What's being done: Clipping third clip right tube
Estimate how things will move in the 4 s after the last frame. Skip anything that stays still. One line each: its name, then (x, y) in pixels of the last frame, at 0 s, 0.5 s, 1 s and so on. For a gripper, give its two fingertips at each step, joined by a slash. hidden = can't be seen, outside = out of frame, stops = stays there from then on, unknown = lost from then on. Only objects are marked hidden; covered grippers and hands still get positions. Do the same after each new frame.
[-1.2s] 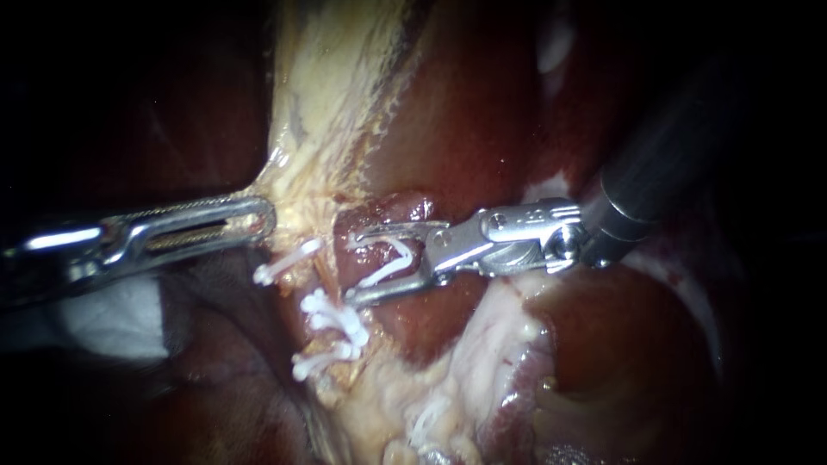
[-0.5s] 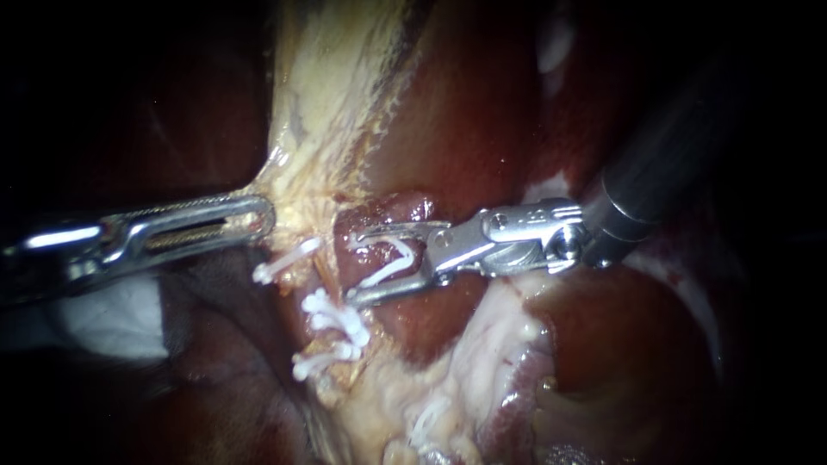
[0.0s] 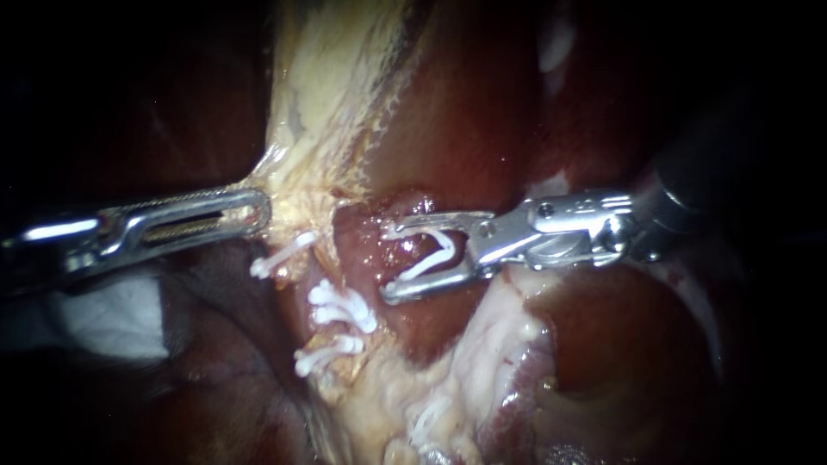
white surgical clip: (424, 256) (447, 251) (418, 259) (389, 268) (370, 278) (355, 292) (344, 301) (341, 287) (336, 257)
right gripper: (385, 231)/(385, 293) (406, 221)/(408, 292) (376, 229)/(380, 296) (349, 238)/(349, 305) (334, 248)/(329, 318) (322, 262)/(312, 336) (317, 272)/(303, 347) (313, 259)/(299, 329) (307, 232)/(290, 293)

